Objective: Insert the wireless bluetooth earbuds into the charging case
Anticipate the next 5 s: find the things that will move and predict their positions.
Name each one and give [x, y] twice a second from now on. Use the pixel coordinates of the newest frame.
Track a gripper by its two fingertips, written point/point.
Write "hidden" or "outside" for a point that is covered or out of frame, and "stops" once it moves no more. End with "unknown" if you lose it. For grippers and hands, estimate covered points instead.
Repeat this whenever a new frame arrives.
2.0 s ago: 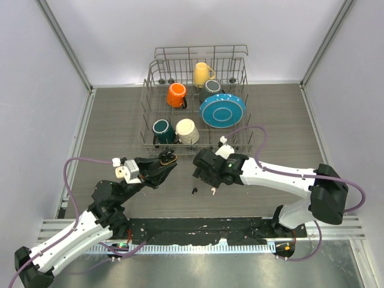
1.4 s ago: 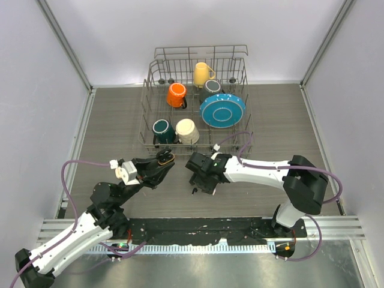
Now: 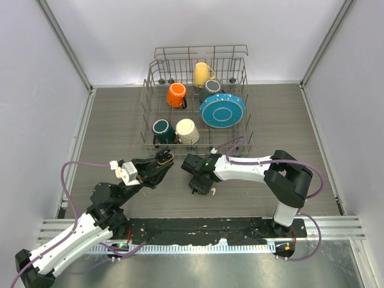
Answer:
black earbud: [194, 191] [194, 191] [194, 191] [194, 191] hidden [209, 155] [208, 147] [200, 140] [191, 141] hidden hidden
black charging case: [164, 157] [164, 157] [165, 157] [165, 157] [168, 156] [171, 155] [175, 155] [178, 155] stops
robot's left gripper: [170, 156]/[173, 161] [170, 156]/[173, 161] [170, 156]/[174, 161] [170, 156]/[174, 161] [172, 156]/[176, 161] [176, 155]/[180, 160] [179, 155]/[183, 160] [182, 154]/[185, 160] [185, 154]/[188, 159] stops
robot's right gripper: [194, 188]/[200, 192] [194, 188]/[200, 191] [195, 188]/[199, 190] [195, 187]/[199, 190] [202, 163]/[205, 166] [213, 149]/[216, 151] [209, 143]/[213, 143] [207, 130]/[211, 131] [188, 140]/[192, 139] [180, 143]/[184, 142] [176, 148]/[180, 147]

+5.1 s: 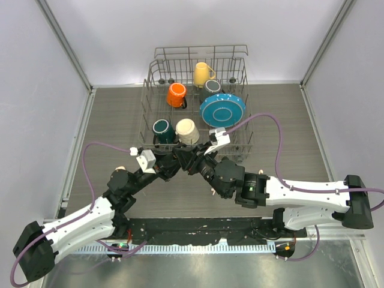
black charging case: [178, 153] [178, 152] [178, 152] [178, 153] [177, 153] [177, 154] [180, 157] [184, 162] [185, 170] [185, 178] [188, 185]
robot's left gripper: [184, 152]/[188, 157] [183, 151]/[187, 156] [183, 151]/[187, 156] [183, 151]/[186, 156] [184, 153]/[187, 158] [182, 152]/[185, 158] [185, 158]/[187, 163] [189, 163]/[191, 169] [188, 161]/[190, 167] [187, 178]/[190, 181] [188, 192]/[191, 193]
robot's right gripper: [176, 150]/[180, 149] [177, 149]/[181, 148] [176, 150]/[180, 149] [175, 153]/[179, 151] [168, 156]/[181, 151] [172, 152]/[184, 146] [185, 134]/[199, 132] [182, 145]/[193, 144] [193, 155]/[202, 153] [218, 144]/[229, 146] [214, 148]/[225, 150]

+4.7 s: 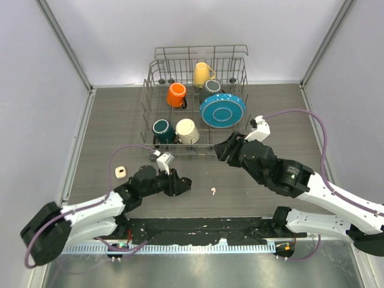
robot's left gripper: [187, 185]/[190, 186] [191, 190]/[194, 190] [188, 189]/[194, 190] [173, 185]/[190, 186] [143, 174]/[163, 170] [118, 169]/[140, 162] [108, 177]/[128, 167] [112, 173]/[130, 164] [114, 173]/[129, 165] [113, 176]/[126, 168] [116, 174]/[127, 168]
robot's right gripper: [215, 146]/[227, 149] [215, 149]/[226, 151] [216, 150]/[227, 152] [217, 150]/[228, 153] [218, 151]/[229, 153] [220, 150]/[230, 153] [221, 151]/[232, 153] [223, 150]/[234, 152] stops

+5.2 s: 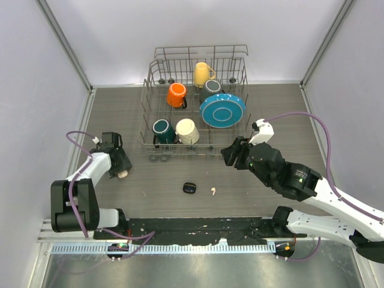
cream charging case: [122, 172] [122, 172] [127, 162] [132, 152] [137, 141] [160, 148] [183, 156] [191, 159] hidden hidden [206, 150]
robot's left gripper: [117, 175]/[127, 169] [118, 175]/[128, 169] [119, 172]/[127, 167] [118, 146]/[127, 143] [136, 140]/[144, 144] [158, 145]/[164, 153] [187, 155]/[192, 165] [192, 155]/[197, 166] [193, 155]/[198, 166] [195, 153]/[200, 165] [191, 147]/[205, 167]
robot's right gripper: [223, 150]/[234, 151] [223, 150]/[234, 151] [223, 150]/[234, 151] [220, 146]/[232, 147] [214, 145]/[225, 145] [205, 148]/[216, 147] [202, 149]/[213, 149] [192, 157]/[201, 155] [191, 160]/[198, 159] [194, 158]/[198, 157] [207, 149]/[212, 149]

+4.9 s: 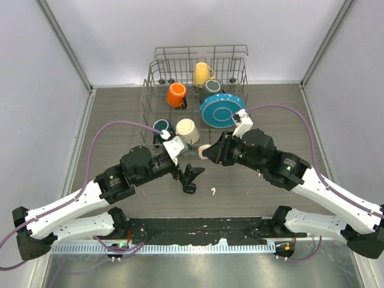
cream charging case: [205, 151] [216, 142] [211, 145] [207, 147] [208, 145] [208, 143] [205, 143] [201, 144] [198, 144] [195, 144] [194, 145]
robot's left gripper: [191, 147]/[205, 169] [181, 134]/[194, 142] [202, 135]/[202, 139] [205, 141]/[204, 145] [206, 146]/[206, 149] [208, 146]/[208, 148] [209, 147]/[209, 148] [207, 147]/[207, 150] [197, 147]/[199, 150] [192, 146]/[194, 150] [192, 147]/[195, 151]
robot's right gripper: [204, 152]/[209, 151] [215, 143]/[220, 143] [207, 148]/[211, 146] [206, 148]/[209, 147] [208, 146]/[211, 145] [208, 145]/[211, 144] [207, 144]/[210, 143] [204, 144]/[213, 143] [203, 138]/[212, 141] [197, 139]/[204, 147] [195, 140]/[200, 150]

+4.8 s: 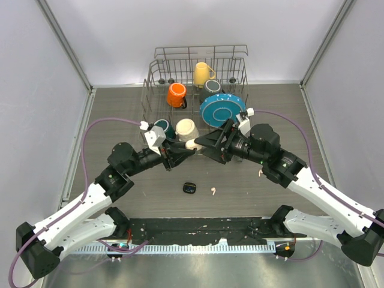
robot's left gripper: [192, 146]/[194, 150] [194, 148]/[196, 152] [194, 147]/[197, 151] [194, 145]/[197, 151] [189, 138]/[200, 158] [193, 136]/[201, 154] [196, 139]/[202, 151] [198, 142]/[201, 148] stops

